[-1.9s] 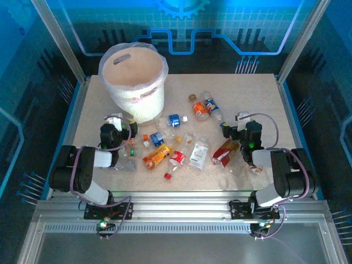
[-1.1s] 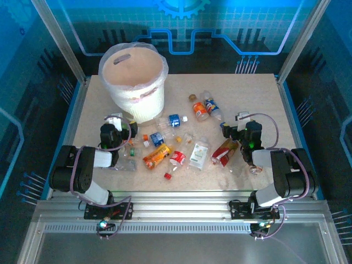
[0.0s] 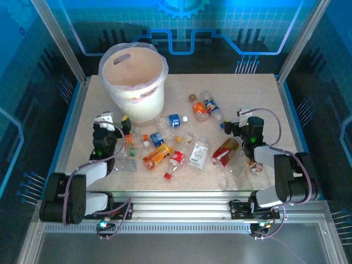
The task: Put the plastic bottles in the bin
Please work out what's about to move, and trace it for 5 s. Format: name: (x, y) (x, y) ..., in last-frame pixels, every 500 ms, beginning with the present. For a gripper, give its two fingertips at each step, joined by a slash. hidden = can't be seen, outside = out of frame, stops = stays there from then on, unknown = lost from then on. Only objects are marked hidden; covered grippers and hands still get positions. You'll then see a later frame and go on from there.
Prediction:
clear plastic bottle: (115, 164) (115, 164) (115, 164) (115, 164) (115, 164) (114, 166) (112, 171) (96, 157) (86, 111) (103, 61) (132, 47)
robot's left gripper: (102, 119)/(122, 116) (88, 121)/(106, 111) (94, 160)/(104, 142) (101, 178)/(111, 159) (105, 173)/(114, 158) (106, 174)/(113, 160) (105, 177)/(110, 166) (88, 161)/(92, 152) (68, 118)/(75, 111) (93, 55)/(101, 50) (131, 39)/(139, 37)
robot's right gripper: (230, 119)/(249, 118) (239, 111)/(259, 113) (243, 112)/(263, 115) stops

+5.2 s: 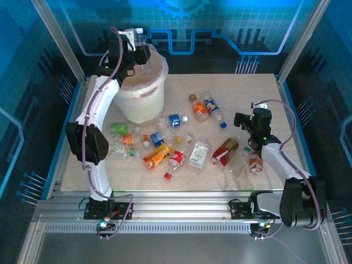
clear plastic bottle: (142, 53) (144, 69) hidden hidden hidden hidden hidden hidden hidden hidden hidden
robot's left gripper: (137, 49)/(145, 48) (138, 73)/(149, 73) (133, 72)/(151, 70) (110, 50)/(133, 46) (89, 94)/(110, 83) (92, 144)/(106, 128) (106, 162)/(115, 145) (107, 159)/(116, 142) (108, 160)/(115, 145) stops
robot's right gripper: (243, 113)/(263, 118) (243, 113)/(263, 118) (243, 113)/(263, 118) (243, 113)/(263, 118) (245, 112)/(264, 117) (242, 108)/(262, 113) (232, 112)/(253, 115) stops

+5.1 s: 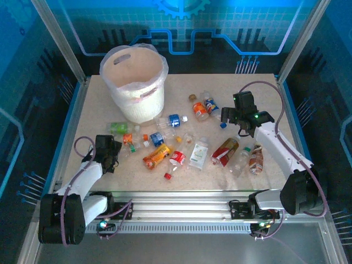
white-label bottle with green neck band: (122, 153) (120, 152) (116, 149) (113, 140) (109, 118) (109, 80) (117, 51) (130, 55) (139, 66) (140, 72) hidden
robot's left gripper: (109, 163)/(114, 146) (109, 161)/(113, 148) (102, 159)/(105, 146) (94, 148)/(99, 135) (90, 123)/(98, 111) (88, 72)/(95, 62) (96, 40)/(106, 32) (118, 48)/(131, 45) (125, 57)/(138, 57) (125, 61)/(141, 62) (117, 52)/(138, 53)
robot's right gripper: (229, 112)/(250, 115) (229, 112)/(250, 115) (229, 112)/(250, 115) (230, 111)/(251, 114) (231, 109)/(252, 113) (232, 109)/(254, 114) (234, 110)/(255, 116) (233, 110)/(253, 118) (235, 112)/(254, 121) (240, 124)/(258, 134) (246, 136)/(263, 148)

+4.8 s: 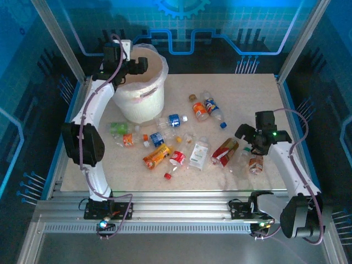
brown coffee bottle: (256, 159) (257, 159) (257, 159) (258, 159) (261, 160) (263, 143) (255, 122) (210, 106) (187, 105) (185, 104) (177, 93)
robot's left gripper: (122, 59)/(142, 60) (108, 51)/(130, 49) (131, 76)/(150, 72) (150, 87)/(168, 86) (152, 87)/(169, 86) (153, 88)/(170, 86) (153, 88)/(170, 86) (159, 85)/(174, 85) (171, 86)/(182, 89) (182, 89)/(185, 91) (177, 82)/(181, 84)
robot's right gripper: (243, 132)/(260, 144) (250, 144)/(265, 156) (258, 156)/(267, 169) (255, 158)/(262, 169) (254, 159)/(261, 170) (258, 158)/(263, 166) (249, 128)/(257, 133) (202, 116)/(210, 114) (182, 116)/(189, 111) (179, 116)/(187, 111) (179, 119)/(195, 110)

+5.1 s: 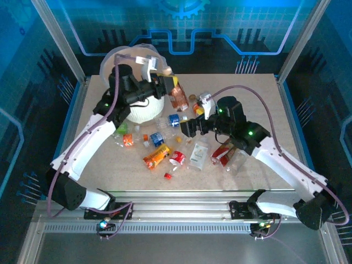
brown coffee bottle: (175, 90) (147, 59) (138, 57) (137, 67) (137, 71) hidden hidden hidden hidden hidden hidden
clear bottle with green neck band: (238, 160) (238, 160) (238, 160) (238, 160) (238, 160) (238, 160) (238, 160) (238, 159) (238, 157) (242, 154) (245, 150)
robot's left gripper: (170, 74)/(175, 75) (131, 38)/(137, 37) (128, 46)/(135, 46) (130, 55)/(136, 55) (129, 60)/(142, 61) (124, 56)/(144, 56) (125, 62)/(143, 60) (156, 83)/(173, 86) (161, 93)/(178, 96) (161, 94)/(178, 96) (159, 95)/(176, 96)
robot's right gripper: (182, 119)/(199, 110) (212, 112)/(234, 111) (244, 123)/(262, 135) (247, 145)/(264, 158) (243, 153)/(258, 166) (239, 155)/(253, 167) (238, 154)/(249, 165) (235, 157)/(246, 167) (235, 158)/(247, 168) (238, 161)/(247, 169) (246, 145)/(256, 152)

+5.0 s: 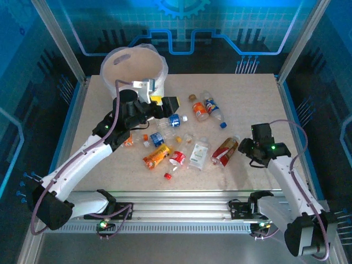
clear bottle with green neck band: (245, 150) (223, 136) (201, 122) (189, 114) (186, 109) (162, 71) (139, 57) (134, 63) (135, 70) (137, 74) hidden
robot's left gripper: (159, 95)/(176, 96) (166, 99)/(182, 99) (180, 101)/(195, 105) (190, 100)/(196, 101) (186, 97)/(192, 98) (154, 56)/(163, 57) (128, 41)/(138, 41) (124, 47)/(133, 47) (130, 58)/(138, 58) (127, 59)/(142, 58) (124, 59)/(144, 57)
robot's right gripper: (246, 146)/(256, 152) (216, 125)/(226, 126) (193, 122)/(203, 118) (186, 124)/(194, 120) (184, 125)/(199, 116) (197, 122)/(216, 115) (213, 122)/(234, 124) (226, 130)/(245, 139) (224, 138)/(242, 148) (223, 144)/(240, 155) (222, 146)/(238, 157)

